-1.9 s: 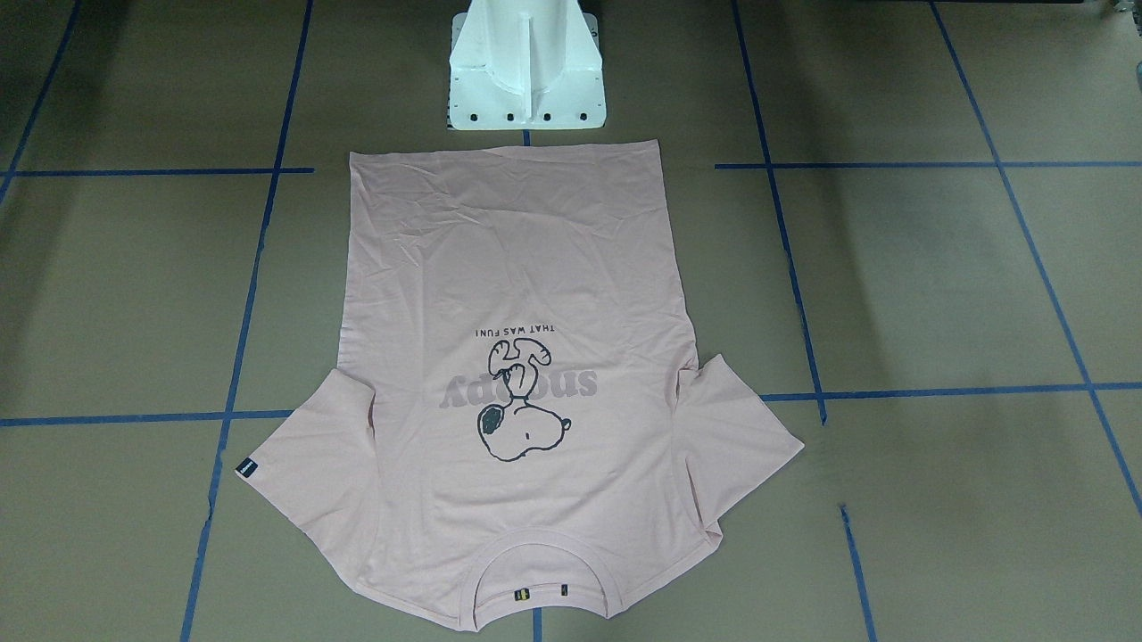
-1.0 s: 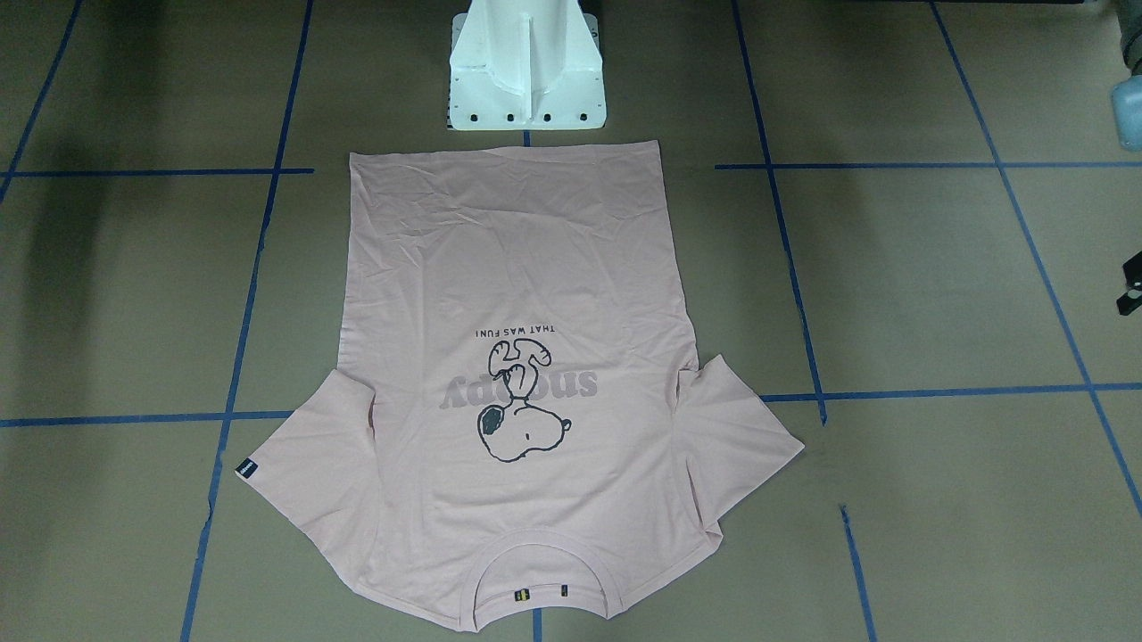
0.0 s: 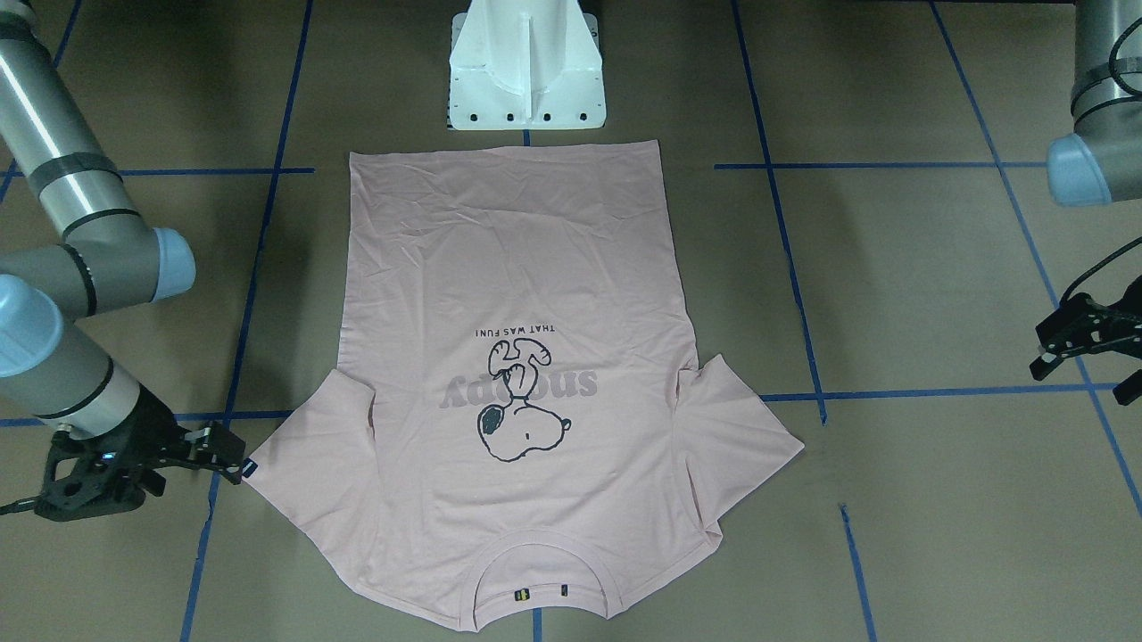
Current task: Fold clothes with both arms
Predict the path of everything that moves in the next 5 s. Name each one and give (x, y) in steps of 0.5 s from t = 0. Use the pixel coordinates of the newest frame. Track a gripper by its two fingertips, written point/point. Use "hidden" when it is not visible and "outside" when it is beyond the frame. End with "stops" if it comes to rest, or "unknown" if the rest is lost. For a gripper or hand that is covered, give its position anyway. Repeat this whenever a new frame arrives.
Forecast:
robot's left gripper: (1116, 400)/(1037, 376) (1110, 401)/(1032, 377) (1110, 402)/(1032, 378) (1110, 402)/(1032, 379) (1110, 402)/(1032, 379) (1110, 402)/(1032, 379) (1110, 402)/(1032, 378) (1087, 406)/(1011, 385) (917, 414)/(851, 407) (837, 434)/(774, 439) (819, 439)/(758, 445)
robot's right gripper: (230, 482)/(157, 493) (277, 474)/(208, 485) (281, 475)/(219, 485) (272, 478)/(244, 483) (271, 474)/(270, 474) (352, 458)/(350, 458) (453, 467)/(452, 468) (486, 463)/(448, 474) (481, 403)/(408, 413) (422, 354)/(347, 356) (415, 349)/(341, 351)

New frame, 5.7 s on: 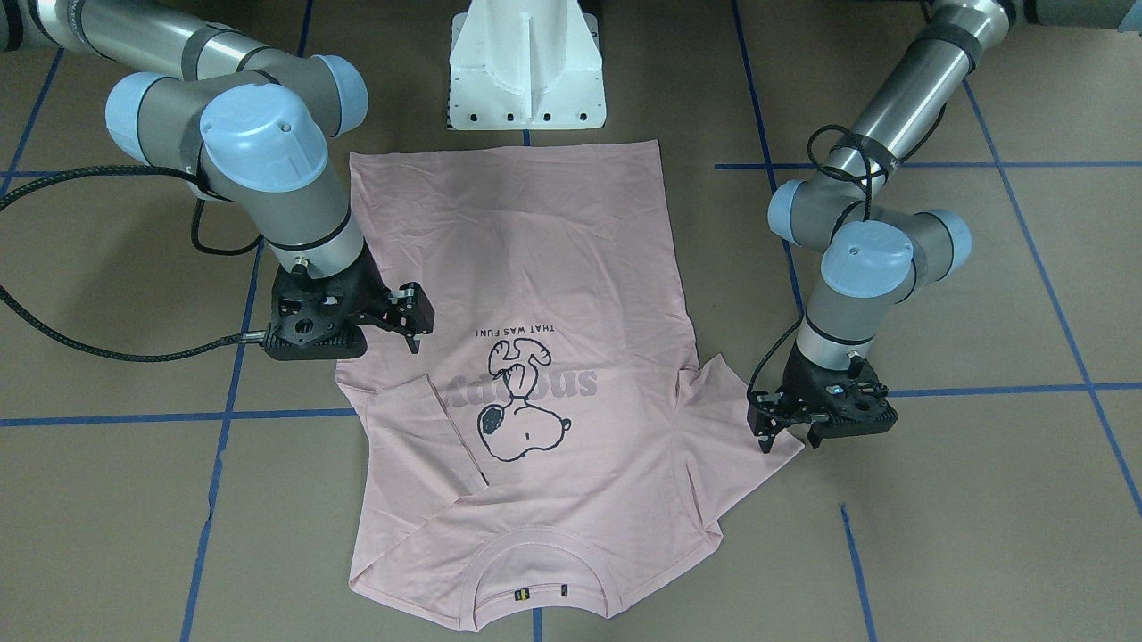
robot's left gripper: (813, 444)/(762, 449) (788, 450)/(768, 452) (726, 451)/(725, 451) (611, 456)/(610, 456) (605, 456)/(581, 464) (666, 429)/(607, 443) (696, 413)/(639, 425) (688, 410)/(631, 422) (673, 403)/(615, 414) (680, 405)/(622, 416) (695, 410)/(637, 422)

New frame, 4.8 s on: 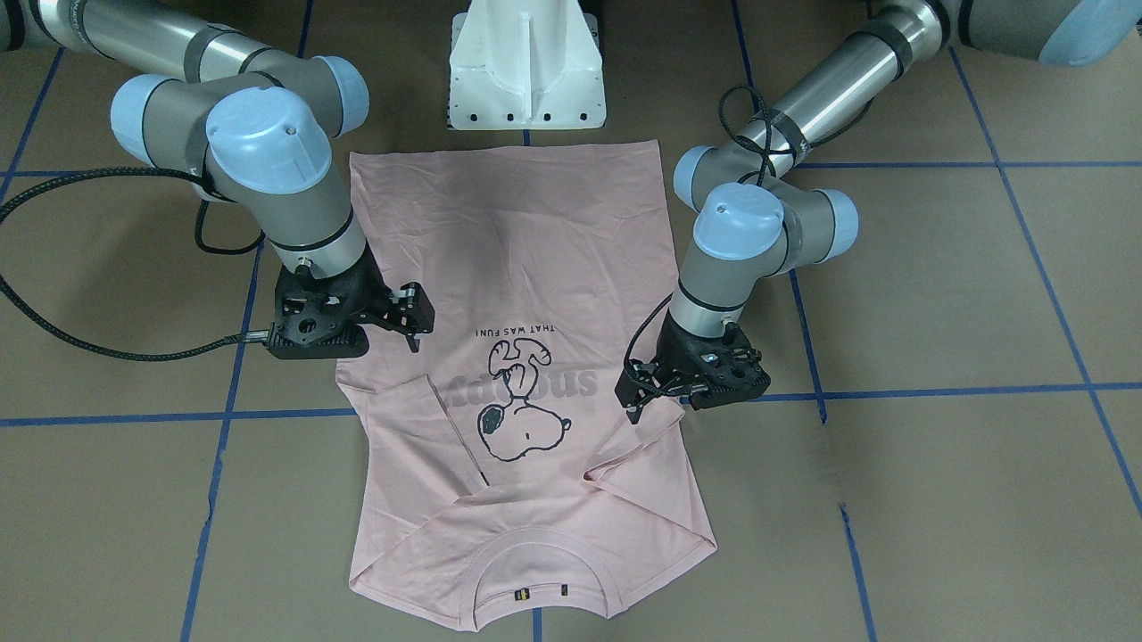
robot's left gripper: (689, 408)/(632, 420) (692, 413)/(642, 424) (669, 422)/(663, 423) (668, 422)/(663, 423) (674, 417)/(658, 420) (668, 416)/(664, 417) (657, 414)/(656, 414) (635, 396)/(635, 396) (633, 383)/(611, 385) (649, 330)/(591, 328) (691, 267)/(634, 265)
robot's right gripper: (414, 348)/(341, 350) (414, 348)/(341, 350) (414, 348)/(340, 350) (413, 348)/(340, 350) (414, 348)/(340, 350) (413, 348)/(340, 350) (413, 349)/(339, 350) (413, 349)/(339, 351) (410, 349)/(337, 351) (409, 336)/(337, 336) (416, 229)/(353, 226)

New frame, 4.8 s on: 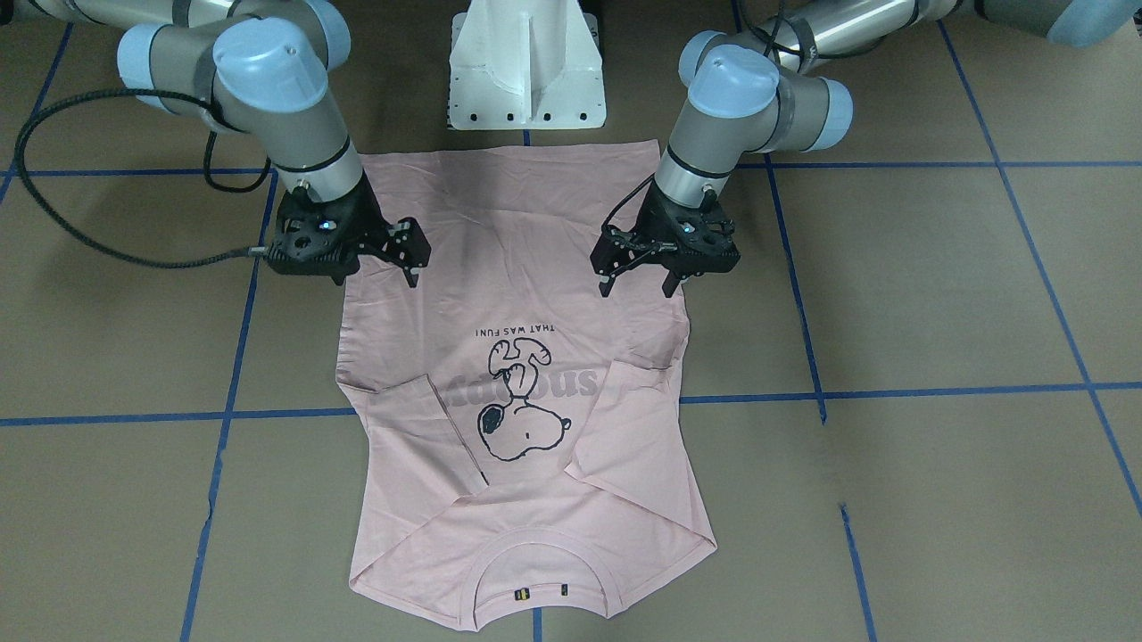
robot's left gripper: (663, 297)/(604, 295) (714, 250)/(657, 246) (716, 240)/(659, 235) (717, 239)/(660, 235) (717, 240)/(660, 235) (716, 239)/(659, 234) (715, 239)/(659, 235) (709, 207)/(659, 214) (678, 140)/(634, 156) (665, 127)/(623, 145) (667, 137)/(628, 155)
robot's right gripper: (413, 285)/(345, 283) (408, 193)/(350, 189) (395, 171)/(342, 168) (379, 170)/(327, 166) (381, 166)/(331, 162) (372, 167)/(347, 165) (363, 163)/(361, 163) stops

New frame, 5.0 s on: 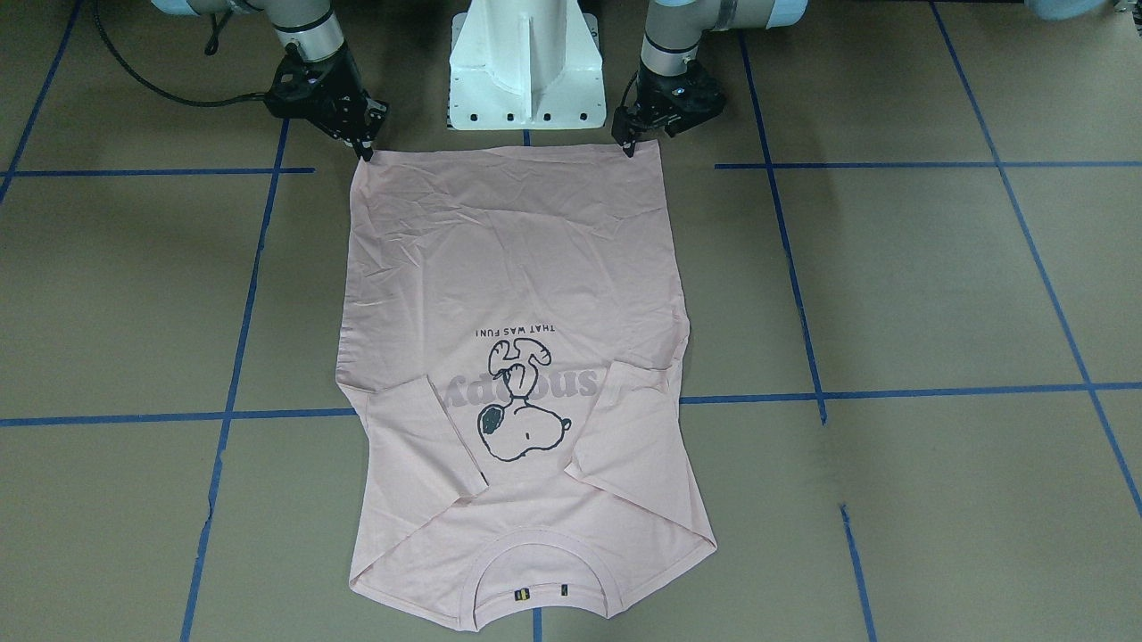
pink Snoopy T-shirt: (521, 385) (521, 385) (520, 377) (518, 354) (520, 304) (525, 266) (529, 298) (534, 331) (534, 345) stops
robot's left gripper: (667, 138)/(628, 155) (653, 148)/(638, 155) (642, 151)/(641, 151) (635, 129)/(634, 129) (630, 28)/(629, 28) (643, 19)/(642, 19) (676, 121)/(674, 121) (706, 277)/(705, 277) (747, 368)/(746, 368) (740, 390)/(738, 390) (731, 390)/(730, 390)
robot's right gripper: (368, 161)/(367, 160) (367, 161)/(367, 161) (368, 159)/(367, 159) (364, 134)/(363, 134) (355, 61)/(354, 61) (350, 70)/(349, 70) (340, 212)/(339, 212) (350, 354)/(348, 354) (337, 430)/(336, 431) (347, 448)/(346, 448) (371, 433)/(367, 434)

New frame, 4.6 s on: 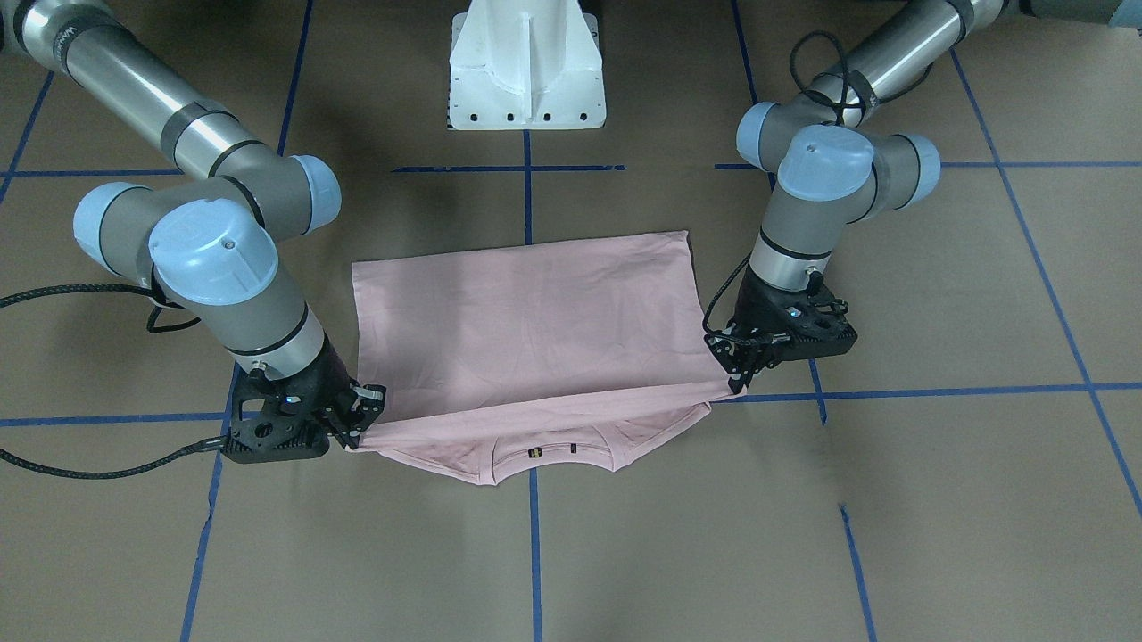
pink Snoopy T-shirt: (532, 350) (532, 350) (533, 350) (534, 350) (534, 350) (533, 350) (532, 350) (514, 327) (475, 281) (456, 255) (452, 246)
robot's left gripper: (737, 391)/(735, 391) (730, 390)/(729, 390) (748, 383)/(708, 387) (752, 366)/(691, 371) (745, 360)/(685, 365) (742, 357)/(681, 361) (739, 355)/(678, 359) (733, 351)/(673, 356) (730, 349)/(670, 352) (719, 338)/(659, 341) (676, 267)/(621, 276)
robot's right gripper: (353, 445)/(352, 445) (371, 431)/(367, 432) (393, 408)/(331, 416) (392, 320)/(328, 323) (394, 292)/(336, 288) (396, 281)/(340, 279) (383, 279)/(359, 278) (362, 258)/(361, 258) (350, 171)/(349, 171) (371, 84)/(369, 84) (407, 108)/(369, 107)

